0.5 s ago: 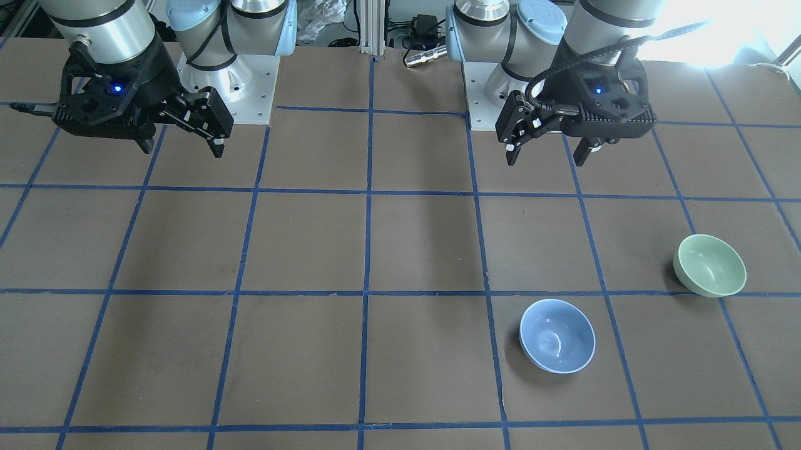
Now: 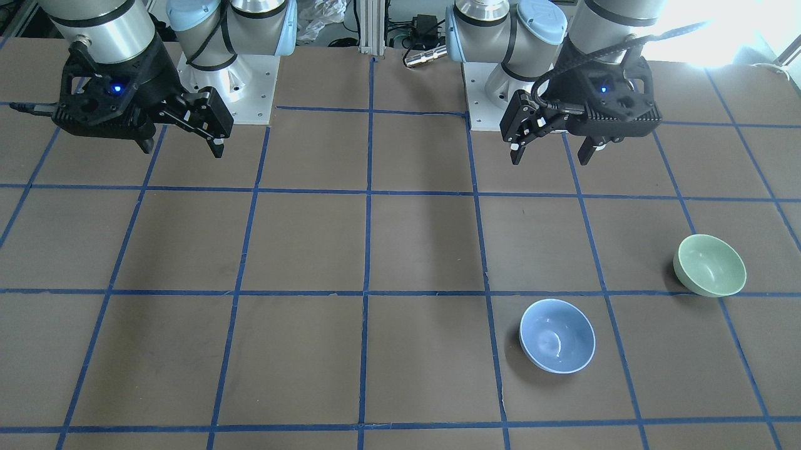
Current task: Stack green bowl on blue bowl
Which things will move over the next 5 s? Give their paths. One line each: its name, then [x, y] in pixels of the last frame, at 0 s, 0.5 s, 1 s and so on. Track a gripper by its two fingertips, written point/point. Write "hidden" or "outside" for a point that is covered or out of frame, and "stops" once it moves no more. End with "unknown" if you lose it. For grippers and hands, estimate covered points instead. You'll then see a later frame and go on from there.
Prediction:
green bowl: [710, 265] [710, 265] [710, 265] [710, 265] [710, 265] [710, 265] [710, 265] [707, 266] [693, 274] [679, 282] [642, 299]
robot's left gripper: [577, 161]/[516, 161] [582, 162]/[521, 162] [664, 181]/[604, 179] [739, 198]/[688, 195] [776, 227]/[732, 228] [771, 252]/[732, 254] [755, 264]/[719, 262] [736, 265]/[721, 263] [737, 266]/[735, 266] [717, 282]/[716, 282] [682, 300]/[680, 300]

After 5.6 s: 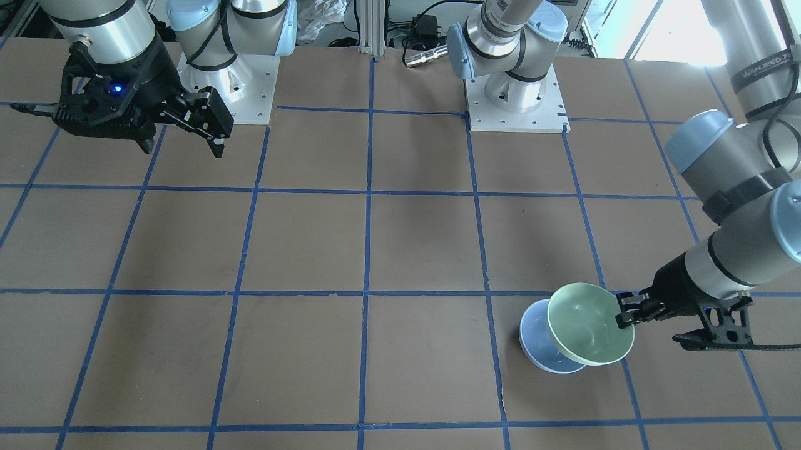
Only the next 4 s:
green bowl: [589, 324] [571, 326] [567, 328] [563, 331] stops
robot's left gripper: [623, 320]/[621, 320] [597, 325]/[595, 325] [596, 327]/[593, 327] [622, 331]/[585, 330] [619, 303]/[567, 304] [585, 227]/[530, 231] [577, 173]/[518, 175] [578, 166]/[518, 168] [576, 166]/[517, 168]

